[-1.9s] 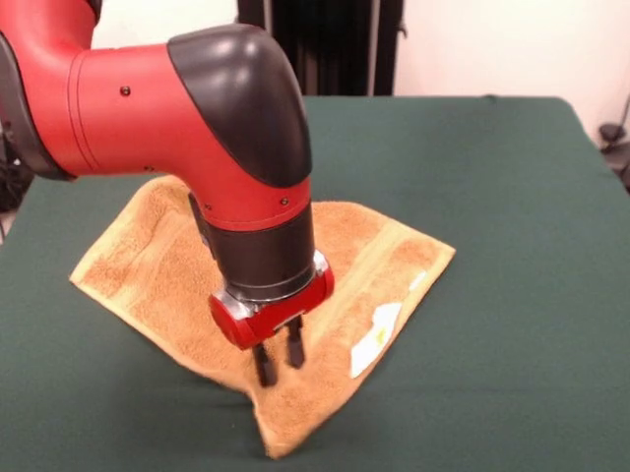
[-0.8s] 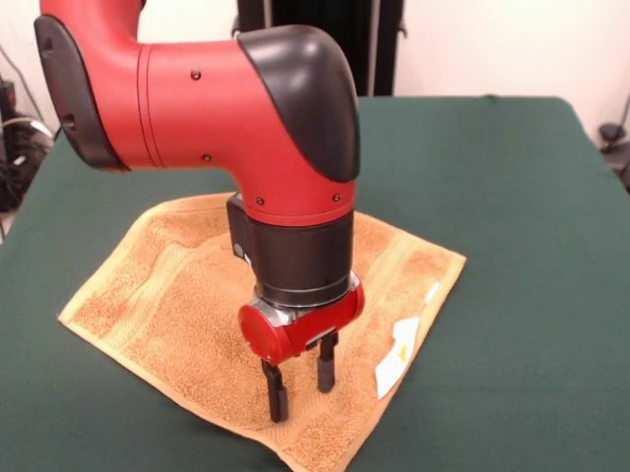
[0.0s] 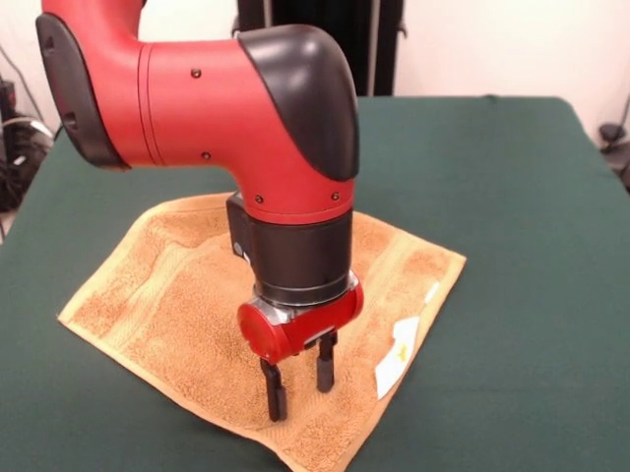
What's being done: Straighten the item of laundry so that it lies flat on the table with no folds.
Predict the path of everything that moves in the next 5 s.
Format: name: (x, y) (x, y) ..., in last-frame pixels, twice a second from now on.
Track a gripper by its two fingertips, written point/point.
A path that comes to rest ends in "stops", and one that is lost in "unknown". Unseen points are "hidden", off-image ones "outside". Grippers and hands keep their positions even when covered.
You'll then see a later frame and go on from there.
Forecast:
gripper: (330, 394)/(296, 415) (330, 391)/(296, 412) (333, 319)/(301, 337) (281, 189)/(244, 200) (220, 73)/(179, 74) (228, 62)/(191, 61) (238, 83)/(202, 81) (230, 97)/(195, 94) (227, 109)/(193, 107) (223, 137)/(188, 135) (243, 133)/(207, 132)

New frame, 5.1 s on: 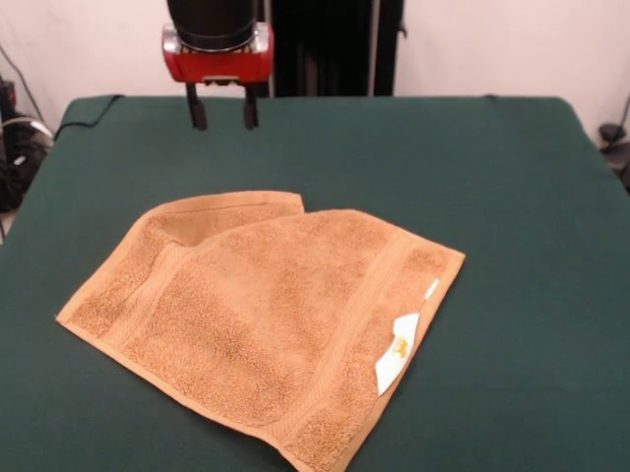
gripper: (251, 129)/(215, 130) (240, 158)/(199, 159) (224, 200)/(184, 200) (230, 223)/(190, 224) (223, 245)/(183, 244) (241, 250)/(202, 250) (299, 237)/(262, 237) (311, 208)/(274, 206) (308, 185)/(271, 182) (303, 181)/(267, 177) (270, 186)/(236, 181)

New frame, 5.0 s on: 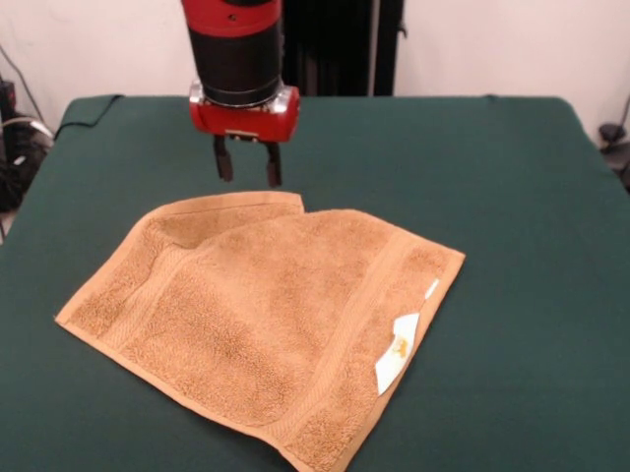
orange towel: (267, 311) (267, 311) (267, 311) (267, 313) (267, 314) (266, 313) (266, 313) (265, 312) (263, 310) (258, 304) (246, 292)
gripper: (266, 186)/(232, 181) (251, 191)/(218, 185) (240, 211)/(208, 204) (238, 224)/(207, 217) (237, 226)/(206, 218) (228, 225)/(228, 225) (227, 225)/(227, 225) (223, 223)/(223, 223) (217, 219)/(217, 219) (197, 206)/(197, 206) (192, 194)/(192, 194)

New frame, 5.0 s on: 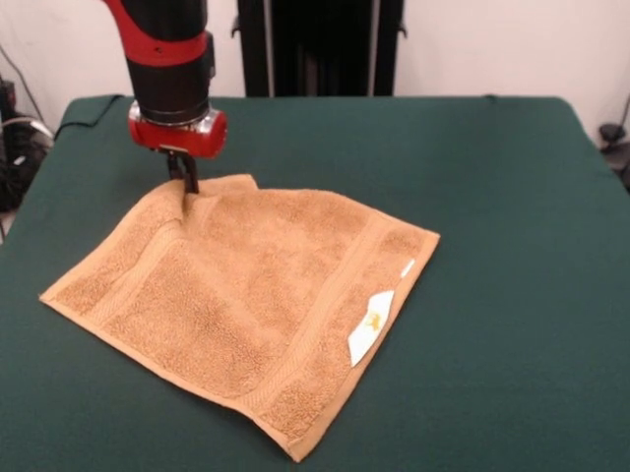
orange towel: (245, 291) (244, 284) (242, 280) (242, 280) (242, 280) (242, 280) (243, 280) stops
gripper: (192, 194)/(192, 194) (201, 183)/(201, 183) (203, 183)/(203, 183) (203, 183)/(203, 183) (204, 183)/(204, 183) (205, 183)/(205, 183) (205, 183)/(205, 183) (205, 183)/(205, 183) (207, 183)/(207, 183) stops

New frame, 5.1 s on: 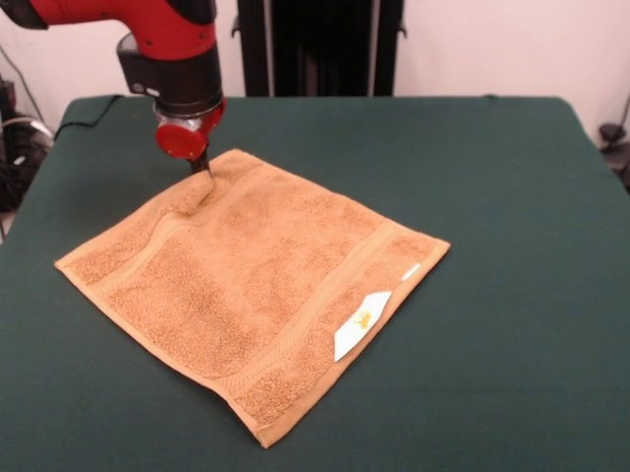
gripper: (210, 183)/(210, 183) (212, 181)/(209, 186) (212, 181)/(209, 186) (216, 173)/(213, 180) (224, 118)/(215, 128) (211, 78)/(196, 93) (217, 79)/(198, 97) (243, 105)/(224, 123) (241, 111)/(219, 127) (217, 112)/(193, 127) (184, 119)/(156, 132)

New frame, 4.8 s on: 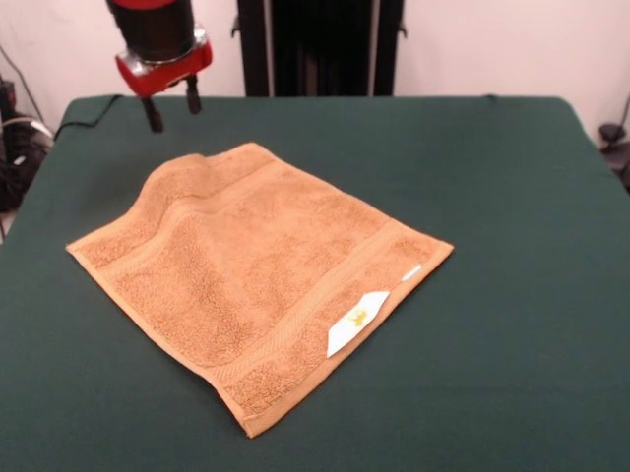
orange towel: (248, 269) (248, 269) (248, 269) (248, 269) (248, 269) (247, 271) (247, 272) (246, 273) (242, 276) (234, 280) (233, 281)
gripper: (202, 113)/(176, 127) (171, 123)/(141, 135) (133, 143)/(100, 152) (110, 174)/(75, 179) (122, 234)/(86, 237) (117, 237)/(81, 238) (117, 241)/(81, 240) (116, 243)/(80, 242) (101, 254)/(64, 253) (75, 273)/(36, 271) (71, 276)/(32, 274)

